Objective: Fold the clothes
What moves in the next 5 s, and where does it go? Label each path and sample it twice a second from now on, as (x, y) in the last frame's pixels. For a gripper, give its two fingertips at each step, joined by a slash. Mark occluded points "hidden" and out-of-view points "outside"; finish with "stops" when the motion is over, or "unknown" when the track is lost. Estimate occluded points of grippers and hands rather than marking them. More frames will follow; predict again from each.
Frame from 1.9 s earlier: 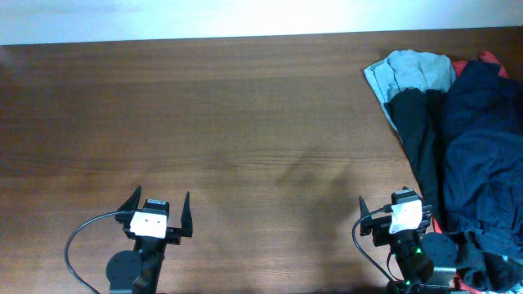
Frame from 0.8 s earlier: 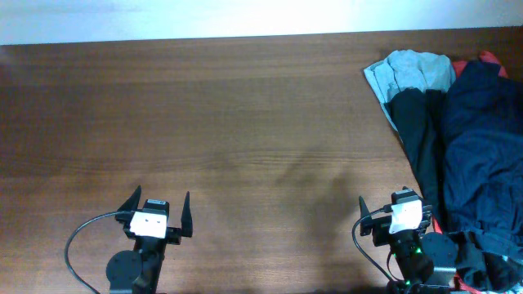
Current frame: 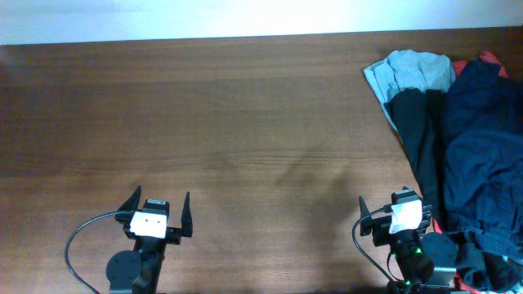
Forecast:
navy blue shorts: (485, 159) (485, 159) (485, 159) (485, 159) (485, 159) (485, 159) (485, 159) (485, 156) (485, 147) (421, 136) (329, 130)
robot's left gripper: (142, 187)/(187, 193) (149, 186)/(193, 195) (158, 169)/(204, 191) (169, 107)/(210, 125) (191, 122)/(225, 136) (193, 124)/(227, 137) (194, 124)/(227, 137) (194, 124)/(227, 137) (194, 125)/(227, 137) (193, 123)/(226, 135) (164, 117)/(203, 129)
robot's right gripper: (361, 198)/(402, 189) (355, 197)/(396, 184) (342, 201)/(379, 175) (366, 146)/(406, 142) (434, 171)/(463, 206) (451, 206)/(468, 247) (441, 214)/(446, 228) (449, 196)/(464, 232) (455, 207)/(456, 207) (404, 142)/(405, 142) (265, 134)/(265, 134)

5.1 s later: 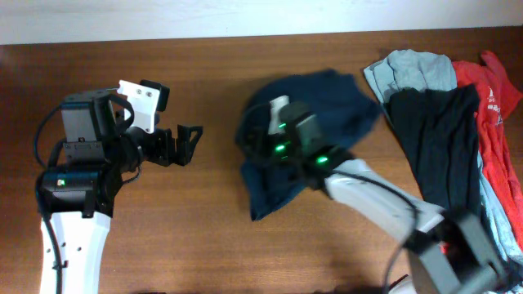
navy blue shorts: (302, 133) (275, 140) (275, 140) (275, 140) (275, 140) (275, 140) (275, 140) (275, 141) (269, 142) (235, 147) (226, 149)
robot's left gripper: (160, 118)/(201, 130) (166, 124)/(205, 135) (240, 176)/(262, 199) (233, 189)/(249, 207) (230, 198)/(248, 219) (229, 203)/(229, 203) (232, 206)/(248, 221) (227, 215)/(227, 215) (188, 151)/(188, 151) (126, 138)/(126, 138) (118, 145)/(118, 145)
robot's right gripper: (236, 141)/(243, 142) (289, 129)/(306, 132) (336, 137)/(359, 145) (336, 138)/(359, 146) (336, 138)/(360, 147) (336, 139)/(360, 148) (336, 140)/(360, 148) (336, 140)/(360, 149) (340, 143)/(356, 149) (340, 146)/(356, 151) (332, 137)/(338, 139)

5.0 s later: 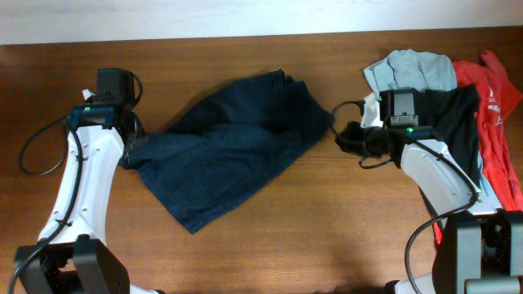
navy blue shorts: (226, 149) (226, 149) (226, 149) (226, 149) (226, 149) (228, 151) (234, 154) (261, 168) (243, 159) (244, 149) (244, 151)
robot's left gripper: (118, 145)/(118, 145) (118, 145)/(118, 145) (118, 145)/(118, 145) (118, 145)/(118, 145) (118, 145)/(118, 145) (114, 147)/(114, 147) (110, 148)/(110, 148) (118, 149)/(118, 149) (124, 116)/(124, 116) (138, 101)/(138, 101) (113, 114)/(149, 104)
robot's right gripper: (332, 137)/(338, 139) (275, 128)/(292, 136) (280, 117)/(294, 126) (289, 126)/(303, 131) (289, 128)/(289, 128) (304, 102)/(304, 103) (326, 98)/(326, 98) (355, 110)/(356, 110) (338, 71)/(339, 71) (319, 60)/(320, 60) (325, 77)/(339, 80)

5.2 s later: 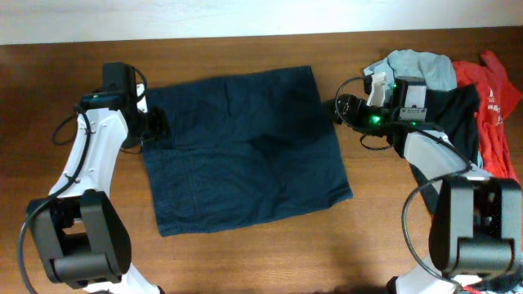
navy blue shorts: (244, 152) (244, 152) (244, 152) (244, 152) (245, 154) (247, 157) (250, 159) (253, 158) (256, 157) (260, 156) (264, 152)
robot's left gripper: (139, 135)/(165, 128) (161, 161)/(177, 158) (159, 203)/(183, 195) (180, 221)/(187, 218) (186, 255)/(186, 255) (179, 233)/(184, 231) (205, 198)/(207, 198) (205, 199)/(207, 198) (204, 212)/(206, 212) stops
robot's right gripper: (324, 102)/(340, 109) (322, 138)/(347, 143) (340, 164)/(358, 168) (342, 185)/(349, 187) (344, 224)/(346, 224) (326, 188)/(346, 191) (313, 123)/(318, 124) (304, 96)/(309, 97) (315, 81)/(320, 82) (329, 71)/(345, 78) (327, 86)/(339, 89)

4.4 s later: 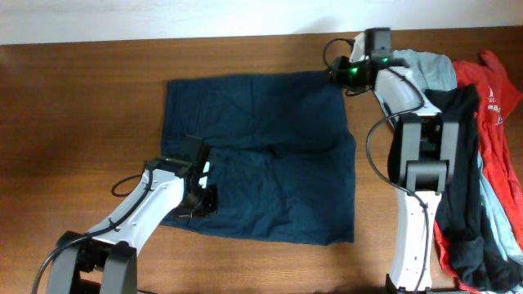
navy blue shorts: (259, 157) (263, 152) (267, 148) (270, 145) stops
robot's left gripper: (204, 213)/(206, 213) (203, 213)/(206, 213) (202, 213)/(205, 213) (202, 213)/(205, 212) (159, 169)/(178, 167) (150, 192)/(174, 184) (160, 206)/(185, 196) (181, 195)/(181, 195) (179, 196)/(182, 195) stops
robot's right gripper: (325, 72)/(337, 78) (330, 84)/(344, 87) (331, 62)/(331, 62) (333, 59)/(355, 66) (364, 47)/(396, 55) (343, 131)/(383, 136) (328, 182)/(366, 183) (333, 193)/(372, 195) (328, 238)/(365, 246) (330, 241)/(347, 248) (328, 233)/(354, 245)

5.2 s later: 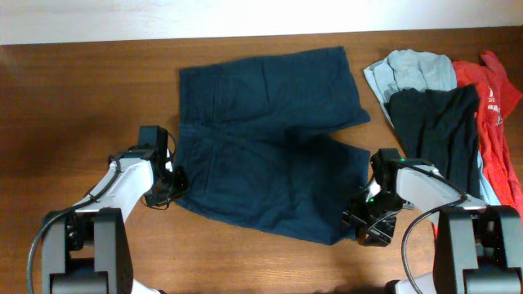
navy blue shorts: (270, 145) (270, 145) (270, 145) (261, 148) (262, 159) (261, 163) (255, 159) (249, 155) stops
robot's left gripper: (176, 197)/(182, 195) (176, 197)/(182, 195) (178, 198)/(181, 196) (171, 193)/(171, 193) (147, 196)/(147, 196) (157, 171)/(157, 171) (139, 151)/(149, 148) (134, 157)/(149, 153) (185, 166)/(185, 166) (189, 176)/(189, 176) (191, 134)/(191, 134)
robot's right gripper: (340, 229)/(364, 243) (338, 230)/(360, 246) (349, 236)/(350, 236) (371, 200)/(371, 200) (395, 173)/(396, 173) (353, 119)/(353, 119) (331, 103)/(340, 106) (334, 121)/(351, 127) (311, 145)/(311, 145) (306, 91)/(307, 92) (321, 115)/(323, 116)

